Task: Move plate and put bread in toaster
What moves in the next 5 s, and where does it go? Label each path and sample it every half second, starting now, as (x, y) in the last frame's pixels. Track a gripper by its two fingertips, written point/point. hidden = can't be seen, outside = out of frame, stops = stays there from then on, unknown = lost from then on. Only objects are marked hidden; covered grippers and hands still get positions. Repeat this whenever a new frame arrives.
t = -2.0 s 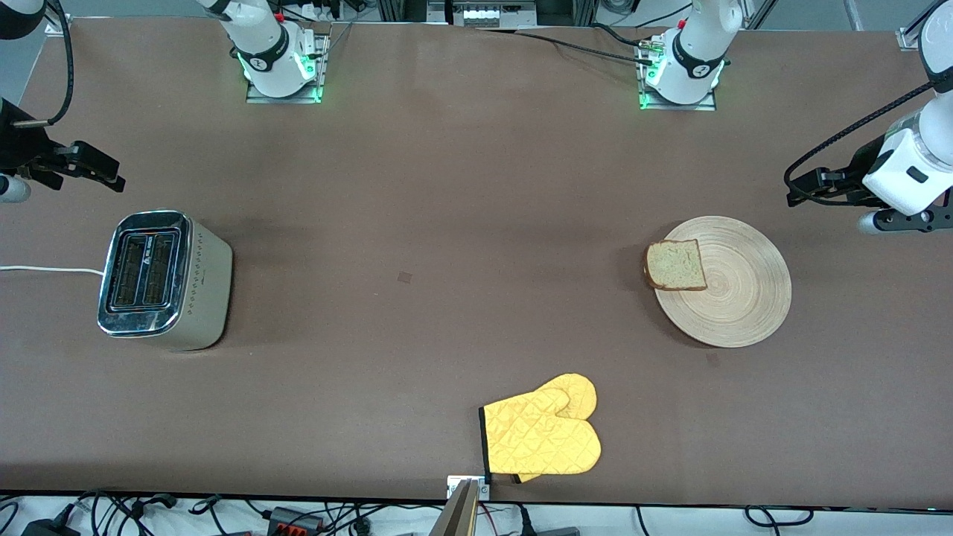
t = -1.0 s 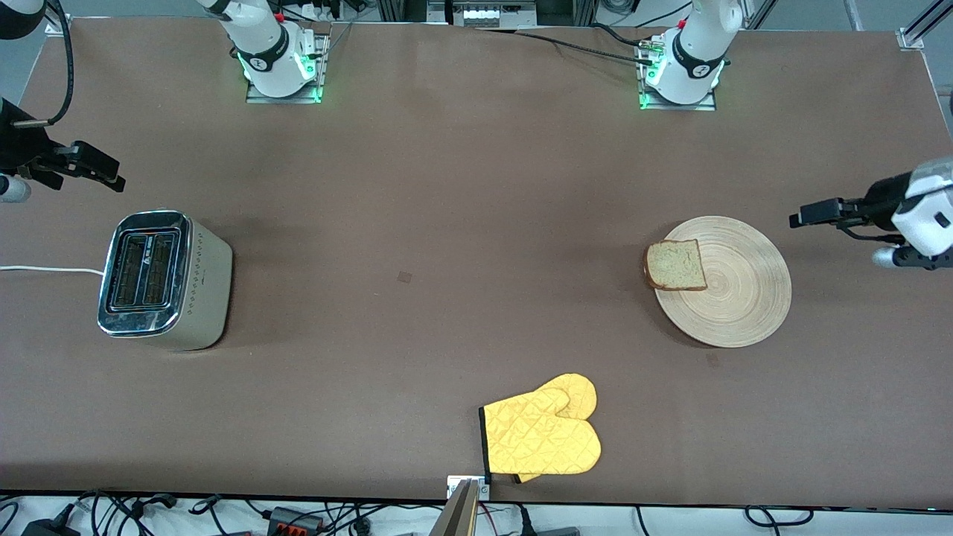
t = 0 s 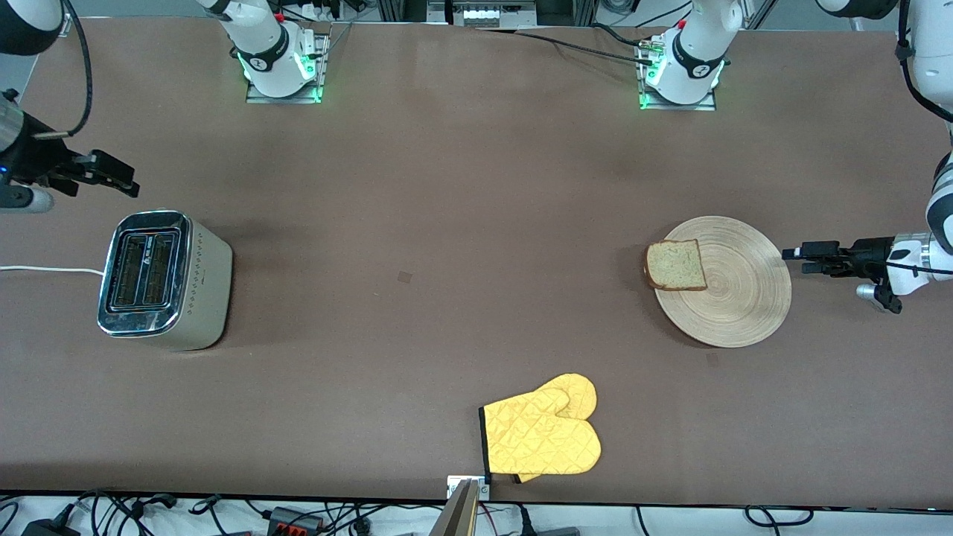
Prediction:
round wooden plate: (722, 281) (722, 281) (722, 281) (714, 278) (659, 285) (604, 292) (536, 296) (460, 300) (441, 286) stops
slice of bread: (676, 265) (676, 265) (676, 265) (665, 261) (611, 263) (557, 266) (491, 267) (413, 274) (395, 261) stops
robot's left gripper: (783, 256)/(801, 269) (781, 257)/(798, 269) (768, 262)/(780, 270) (770, 266)/(772, 268) (742, 268)/(743, 269) (685, 280)/(686, 280) (599, 287)/(599, 288) (524, 287)/(525, 288) (502, 272)/(503, 273) (497, 267)/(500, 269) (515, 276)/(522, 279)
robot's right gripper: (80, 192)/(136, 193) (169, 211)/(223, 203) (215, 207)/(269, 205) (247, 218)/(299, 214) (251, 223)/(303, 219) (251, 227)/(302, 223) (249, 228)/(300, 224) (247, 229)/(298, 226) (244, 224)/(294, 224) (258, 229)/(305, 230) (298, 244)/(339, 246)

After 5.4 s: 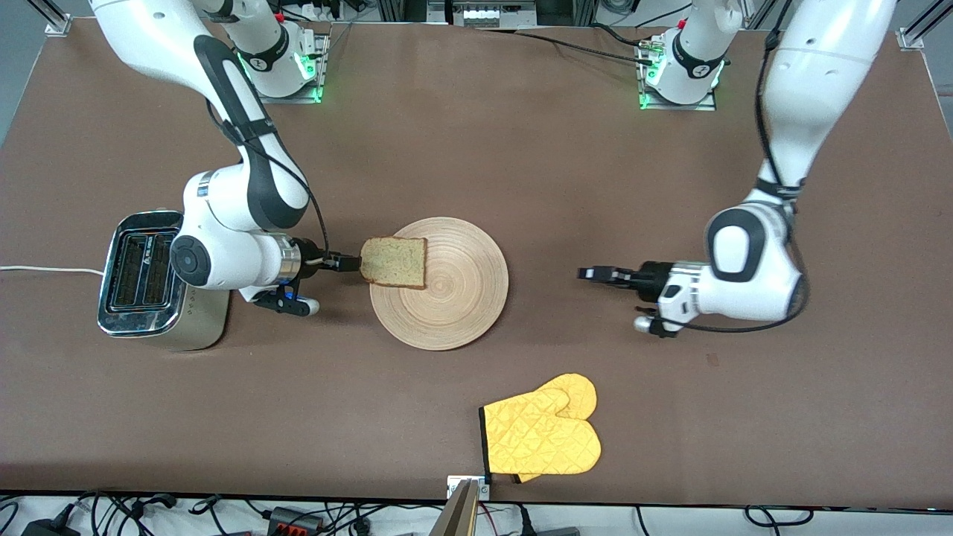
slice of bread: (395, 262) (395, 262) (395, 262) (395, 262) (397, 268) (389, 274) (306, 272) (206, 262) (166, 260) (127, 258) (129, 266)
robot's left gripper: (579, 273)/(591, 276) (697, 245)/(723, 252) (763, 221)/(818, 228) (770, 224)/(827, 230) (781, 214)/(839, 214) (775, 206)/(833, 206) (777, 212)/(835, 212) stops
robot's right gripper: (322, 254)/(357, 261) (338, 255)/(370, 265) (347, 254)/(376, 265) (355, 253)/(378, 263) (365, 259)/(372, 261) (362, 264)/(365, 265) (275, 258)/(279, 258) (157, 247)/(162, 248) (79, 236)/(85, 237) (90, 247)/(95, 247) (93, 258)/(99, 258)

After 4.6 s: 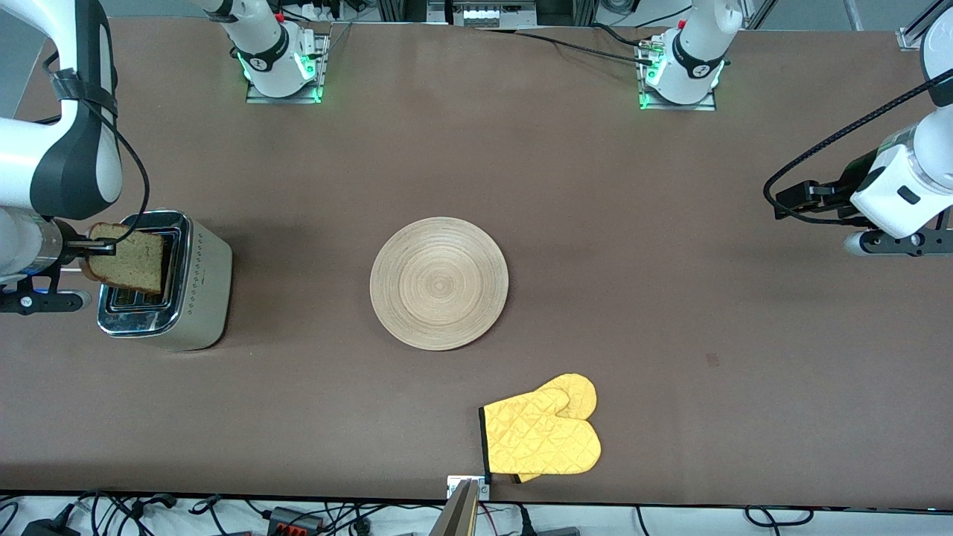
slice of bread: (127, 259) (129, 269) (138, 268) (144, 271) stops
robot's right gripper: (90, 247)/(95, 247) (94, 259)/(99, 259) (96, 256)/(119, 257) (75, 257)/(135, 258) (83, 258)/(139, 258) (68, 251)/(123, 254) (41, 243)/(98, 247) (57, 209)/(114, 212) (61, 199)/(117, 201) stops

